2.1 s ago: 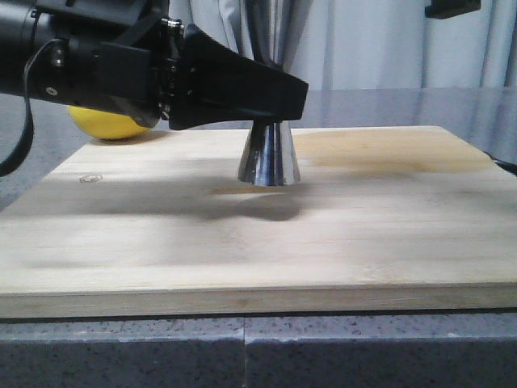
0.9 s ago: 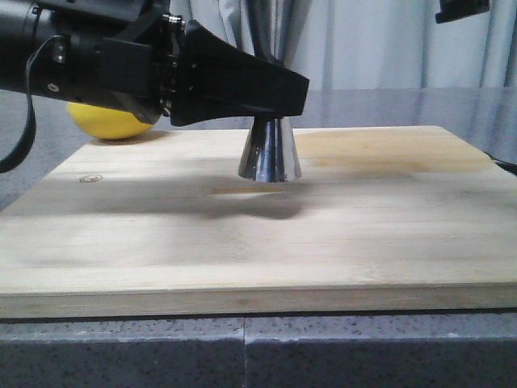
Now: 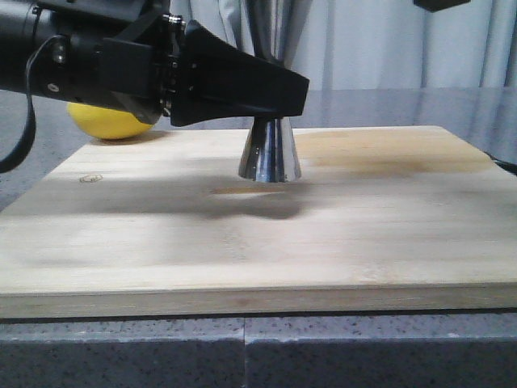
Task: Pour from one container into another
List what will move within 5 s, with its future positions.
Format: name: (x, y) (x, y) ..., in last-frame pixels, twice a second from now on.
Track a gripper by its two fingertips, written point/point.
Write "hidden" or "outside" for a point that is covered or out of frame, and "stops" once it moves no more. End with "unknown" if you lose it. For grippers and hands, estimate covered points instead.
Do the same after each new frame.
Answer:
small clear glass beaker: hidden hidden hidden (414, 47) (399, 109) (393, 123) (384, 122) stops
robot's right gripper: outside outside outside (365, 57)/(390, 49) (363, 121)/(386, 110) (362, 128)/(384, 116) (348, 132)/(370, 123) (348, 132)/(371, 123) (351, 146)/(385, 135) (346, 129)/(382, 118) (359, 63)/(400, 55)

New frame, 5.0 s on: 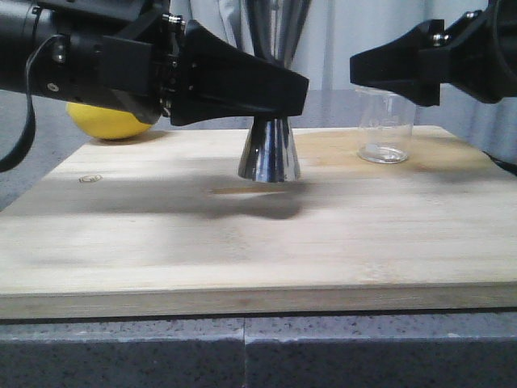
steel double-cone jigger: (273, 85) (252, 80) (221, 71) (218, 75) (216, 80) (216, 87) (217, 95) (217, 97) stops
robot's left gripper: (302, 98)/(305, 99) (276, 92)/(278, 93) (247, 80)/(249, 83) (240, 82)/(243, 84) (241, 88)/(243, 91) (241, 101)/(244, 104) (242, 107)/(244, 109) (243, 114)/(245, 116) stops
robot's right gripper: (359, 68)/(400, 59) outside outside stops

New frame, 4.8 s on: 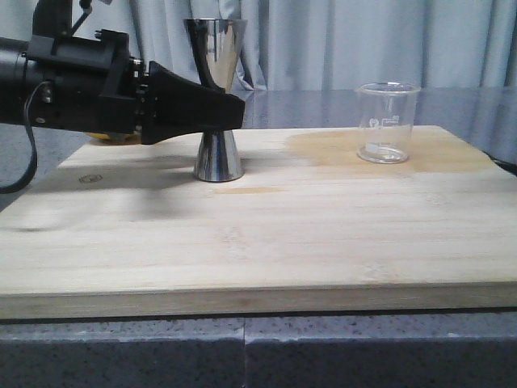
robot's left gripper: (243, 114)/(246, 116) (243, 114)/(246, 117) (243, 115)/(247, 120) (241, 114)/(249, 122) (239, 120)/(247, 128) (212, 115)/(216, 122) (150, 64)/(152, 60) outside outside stops

